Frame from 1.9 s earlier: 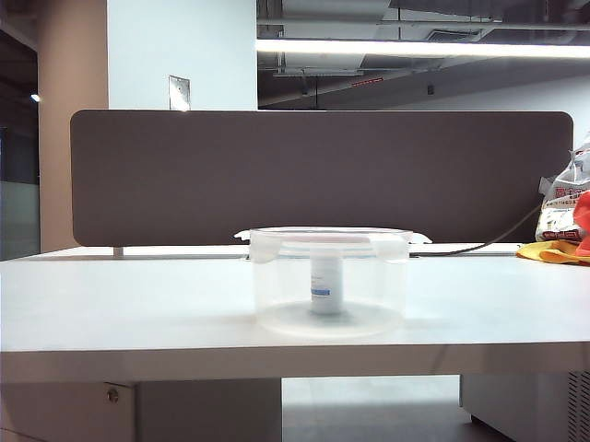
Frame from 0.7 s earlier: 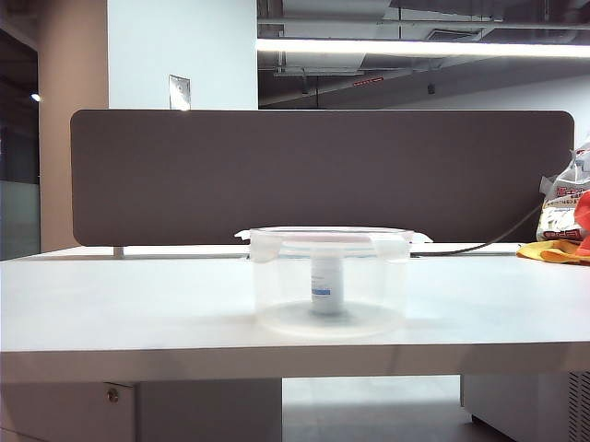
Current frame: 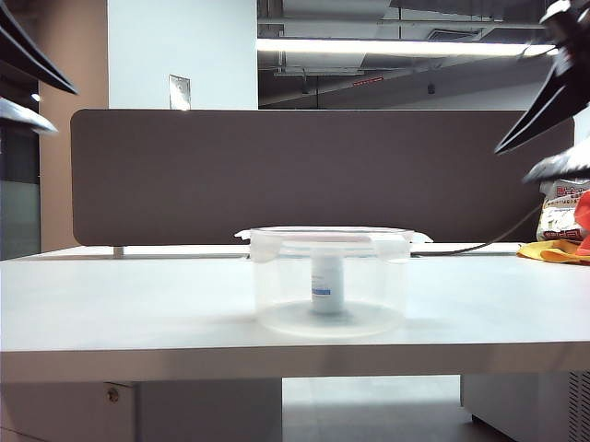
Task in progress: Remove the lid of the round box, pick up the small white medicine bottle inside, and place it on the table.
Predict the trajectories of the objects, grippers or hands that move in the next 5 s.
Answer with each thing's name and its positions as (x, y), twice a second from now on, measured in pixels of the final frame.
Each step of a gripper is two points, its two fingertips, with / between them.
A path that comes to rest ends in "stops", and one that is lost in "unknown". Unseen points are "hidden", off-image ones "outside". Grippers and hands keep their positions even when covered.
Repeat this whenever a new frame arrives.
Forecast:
clear round lid with tabs: (331, 237) (331, 237) (331, 237) (331, 237) (331, 237) (330, 237) (326, 236) (321, 235) (319, 228) (317, 213) (307, 202)
clear round plastic box: (330, 282) (330, 282) (330, 282) (330, 282) (330, 282) (330, 282) (325, 282) (322, 282) (320, 282) (323, 281) (317, 282)
small white medicine bottle: (327, 280) (327, 280) (327, 280) (327, 280) (327, 280) (327, 280) (322, 279) (318, 278) (316, 279) (319, 278) (313, 279)
robot's left gripper: (52, 124)/(73, 92) (123, 215)/(168, 164) (169, 211)/(206, 164) (174, 209)/(210, 160) stops
robot's right gripper: (499, 149)/(525, 178) (476, 176)/(508, 218) (423, 202)/(449, 241) (424, 214)/(444, 245) (413, 215)/(433, 251) (410, 220)/(429, 257) (413, 223)/(422, 241) (418, 228)/(419, 230) (414, 216)/(415, 219) (404, 175)/(405, 177) (397, 160)/(398, 162)

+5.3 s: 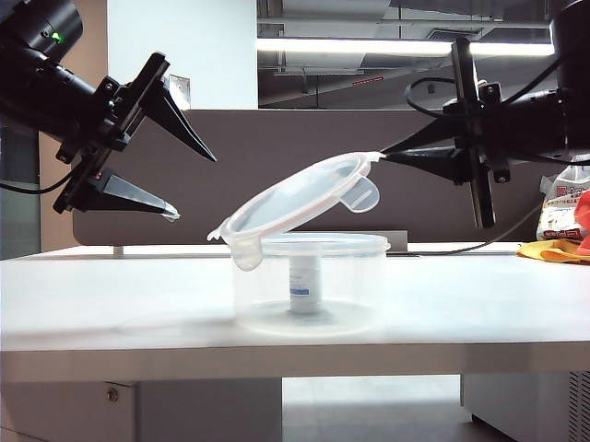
clear round lid with tabs: (297, 199) (318, 178) (321, 143) (341, 108) (403, 128) (453, 170) (475, 189) (480, 223) (441, 233) (423, 290) (423, 290)
clear round plastic box: (310, 283) (335, 280) (347, 279) stops
small white medicine bottle: (305, 279) (328, 277) (339, 276) stops
robot's left gripper: (177, 212)/(213, 162) (176, 223)/(213, 174) (176, 229)/(214, 180) (179, 228)/(215, 178) (214, 191)/(246, 137) (246, 75)/(259, 57) (249, 17)/(251, 15) (248, 18)/(251, 14) (252, 14)/(255, 10) (252, 14)/(255, 10) (246, 19)/(248, 16)
robot's right gripper: (383, 153)/(384, 155) (380, 103)/(380, 106) (357, 60)/(357, 63) (379, 21)/(379, 24) (437, 60)/(437, 63) (478, 99)/(479, 101) (492, 118)/(493, 120) (508, 151)/(517, 161) (470, 110)/(492, 141) (458, 119)/(458, 120) (416, 116)/(416, 117)

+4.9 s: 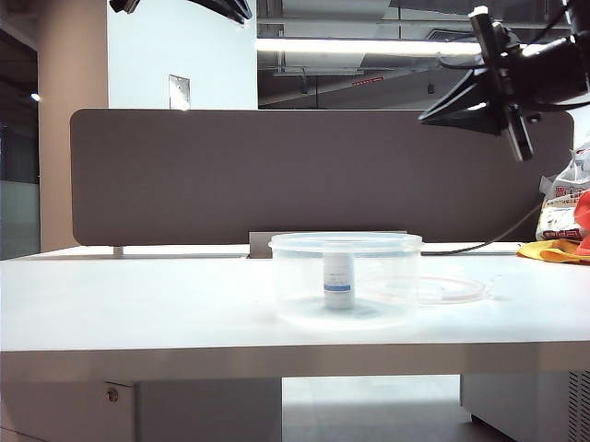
small white medicine bottle: (339, 276) (339, 276) (339, 276) (339, 276) (339, 276) (339, 276) (339, 276) (339, 276) (336, 275) (346, 250) (366, 212)
robot's left gripper: (246, 19)/(249, 15) (245, 20)/(247, 17) (244, 21)/(246, 18) (243, 21)/(245, 18) (242, 22)/(244, 19) (240, 24)/(242, 21) (240, 24)/(242, 21) (241, 23)/(243, 20) (241, 23)/(243, 20) (241, 23)/(243, 20) (233, 30)/(236, 27)
robot's right gripper: (422, 119)/(422, 120) (401, 147)/(402, 148) (358, 144)/(375, 151) (352, 206)/(384, 217) (313, 211)/(359, 224) (321, 246)/(369, 255) (316, 246)/(363, 255) (315, 249)/(354, 256) (318, 259)/(346, 264) (321, 258)/(342, 261) (339, 206)/(358, 208)

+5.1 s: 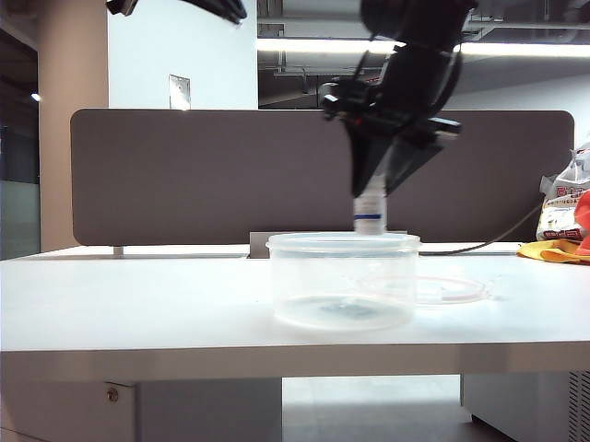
small white medicine bottle: (370, 204) (475, 199) (530, 239) (540, 257) (546, 259) (546, 264) (545, 270) stops
robot's left gripper: (242, 18)/(244, 14) outside outside outside outside outside outside outside outside outside outside
robot's right gripper: (358, 195)/(378, 197) (463, 190)/(483, 190) (513, 238)/(535, 238) (530, 250)/(552, 250) (529, 250)/(551, 250) (529, 257)/(558, 257) (517, 256)/(573, 256) (514, 146)/(568, 151) (560, 99)/outside outside outside

